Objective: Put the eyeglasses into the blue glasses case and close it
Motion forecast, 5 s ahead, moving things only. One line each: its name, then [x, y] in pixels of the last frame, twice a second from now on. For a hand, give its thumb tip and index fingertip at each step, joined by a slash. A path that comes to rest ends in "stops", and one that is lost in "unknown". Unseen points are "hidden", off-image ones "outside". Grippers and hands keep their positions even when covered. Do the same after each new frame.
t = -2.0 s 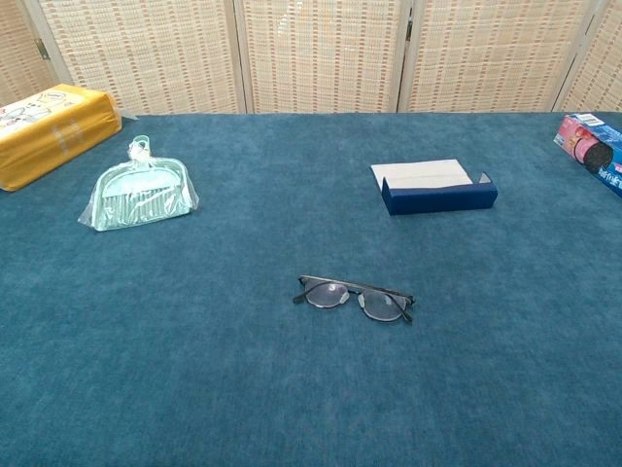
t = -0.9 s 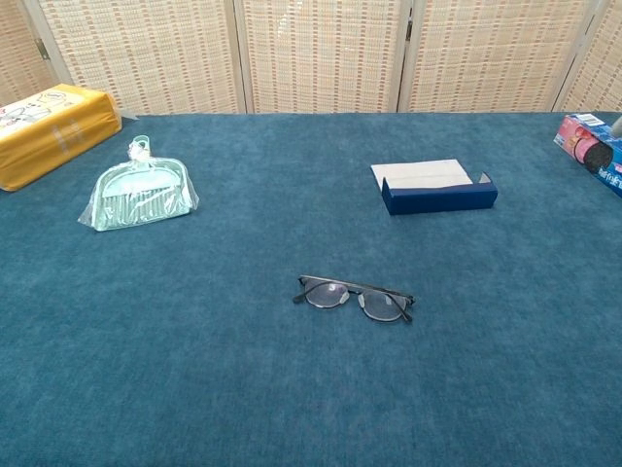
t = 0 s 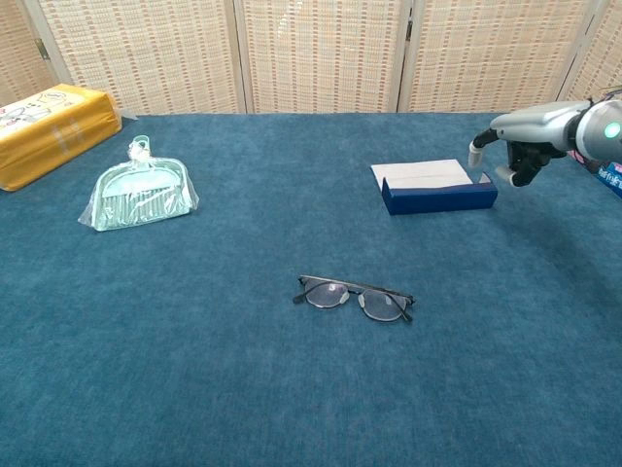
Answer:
blue glasses case: [434, 188] [433, 188] [428, 219] [428, 219] [443, 217] [451, 216] [451, 216] [412, 230] [404, 229] [404, 229] [419, 246]
silver robot hand: [497, 169]/[473, 165] [483, 195]/[461, 188] [476, 221]/[443, 218] [406, 215]/[375, 213] [409, 195]/[384, 193] [453, 171]/[424, 168] [498, 243]/[464, 234] [410, 237]/[377, 233] [387, 197]/[355, 188] [396, 171]/[364, 162] [421, 188]/[412, 198]

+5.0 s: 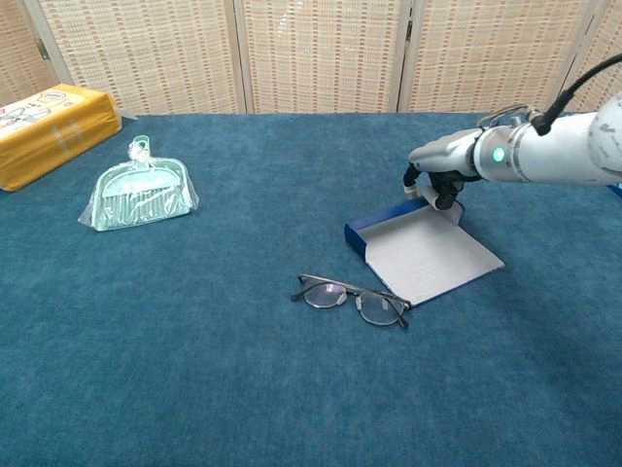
blue glasses case: [419, 246] [426, 252] [419, 244] [403, 228] stops
thin-framed eyeglasses: [352, 300] [352, 301] [352, 301] [352, 301] [352, 301] [352, 301] [352, 301] [355, 301] [369, 288] [412, 231] [403, 228]
silver robot hand: [421, 188]/[412, 198] [433, 213]/[418, 200] [399, 218]/[392, 205] [386, 200]/[377, 188] [369, 211]/[329, 153] [359, 279]/[343, 251] [356, 296]/[349, 281] [357, 295]/[353, 286] [367, 277]/[365, 275] [409, 221]/[405, 218] [420, 217]/[398, 208]

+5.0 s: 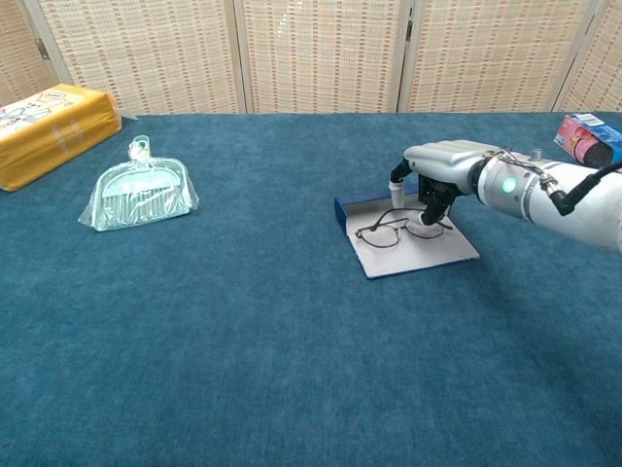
thin-framed eyeglasses: [403, 228] [399, 229] [399, 229] [399, 228] [396, 226] [384, 222] [375, 222] [374, 223] [375, 222] [390, 216] [394, 215]
silver robot hand: [420, 217]/[398, 208] [409, 214]/[375, 151] [395, 210]/[367, 146] [391, 219]/[364, 157] [398, 217]/[369, 156] [387, 209]/[359, 150] [376, 209]/[344, 149] [363, 217]/[323, 153] [337, 243]/[293, 175] [351, 231]/[311, 163] [354, 226]/[313, 158]

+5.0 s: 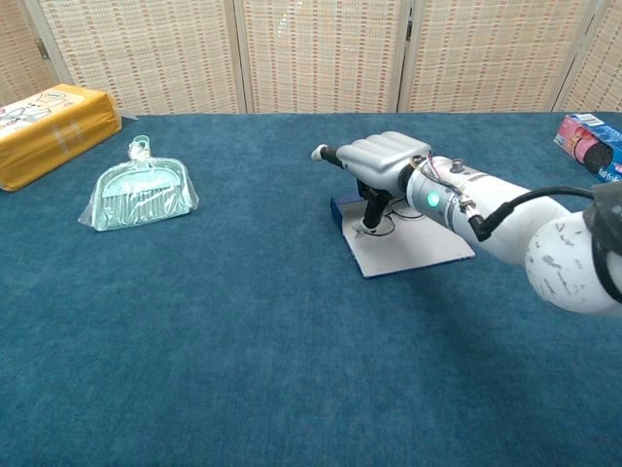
blue glasses case: [399, 227] [399, 227] [399, 227] [399, 227] [399, 227] [399, 227] [399, 227] [399, 227] [399, 227] [399, 227] [389, 215]
thin-framed eyeglasses: [394, 215] [395, 215] [393, 216] [392, 215] [388, 212] [387, 210] [387, 210] [387, 210] [387, 210] [387, 210] [377, 206]
silver robot hand: [354, 226]/[313, 158] [377, 207]/[340, 138] [373, 221]/[341, 152] [384, 216]/[348, 152] [375, 206]/[342, 144] [387, 207]/[355, 143] [433, 223]/[400, 168] [458, 249]/[429, 203] [460, 264]/[433, 218] [456, 264]/[429, 220] [438, 243]/[417, 210]

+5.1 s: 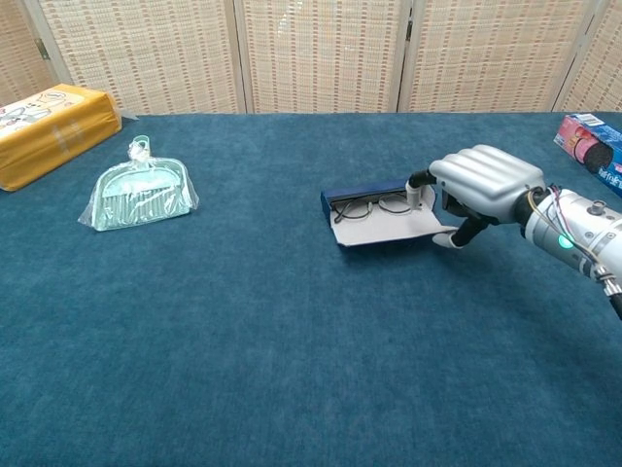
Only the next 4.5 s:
blue glasses case: [386, 212] [387, 214] [398, 233] [396, 240] [374, 238] [365, 241] [364, 241] [364, 241] stops
thin-framed eyeglasses: [375, 205] [377, 209] [386, 230] [386, 245] [372, 245] hidden hidden hidden hidden hidden
silver robot hand: [433, 238]/[414, 207] [419, 221]/[414, 214] [431, 228]/[427, 223] [425, 215]/[420, 211] [389, 207]/[386, 204] [371, 207]/[361, 198] [374, 212]/[340, 173] [394, 244]/[354, 196] [389, 241]/[362, 199] [410, 226]/[365, 152]

